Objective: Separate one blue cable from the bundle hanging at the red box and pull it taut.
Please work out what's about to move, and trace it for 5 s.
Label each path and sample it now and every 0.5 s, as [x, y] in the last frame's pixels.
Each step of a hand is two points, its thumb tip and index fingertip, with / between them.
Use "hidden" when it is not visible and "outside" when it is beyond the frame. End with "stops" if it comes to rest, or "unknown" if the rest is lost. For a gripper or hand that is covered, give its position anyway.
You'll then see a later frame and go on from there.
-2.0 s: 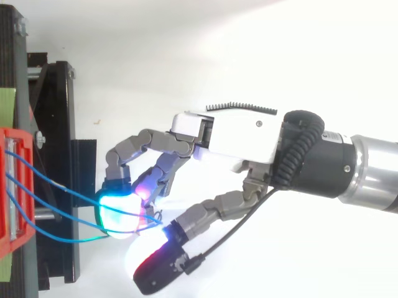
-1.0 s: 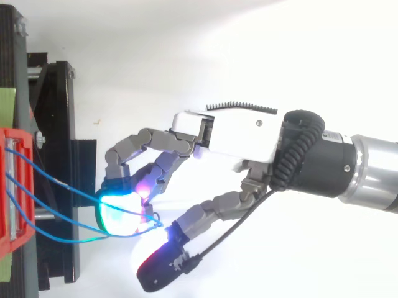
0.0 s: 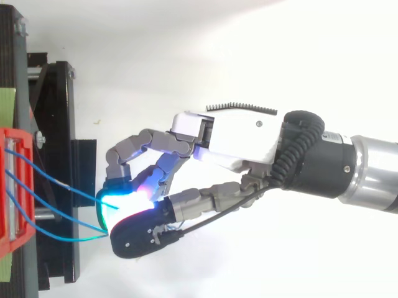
blue cable with white mark: [95, 199] [95, 199] [97, 199] [101, 202] [107, 201] [112, 195] [114, 193] [115, 188] [115, 188] [115, 192] [114, 197]
plain blue cable: [81, 222] [81, 222] [81, 220] [81, 219] [79, 217] [75, 212] stops
robot hand with glowing fingertips: [114, 244]/[116, 230] [115, 243]/[117, 230] [113, 237]/[118, 228] [115, 236]/[119, 227] [120, 233]/[122, 221] [129, 225]/[127, 212] [133, 224]/[132, 211] [140, 218]/[140, 207] [142, 218]/[142, 206] [141, 220]/[141, 208] [137, 225]/[135, 212]

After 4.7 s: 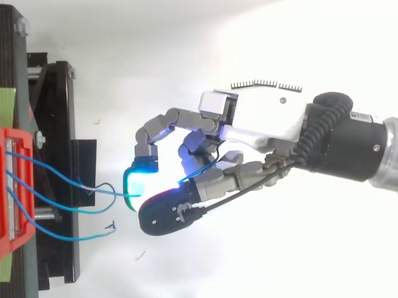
blue cable with white mark: [114, 194] [113, 200] stops
robot hand with glowing fingertips: [140, 221]/[140, 209] [134, 229]/[131, 215] [133, 231]/[129, 216] stops

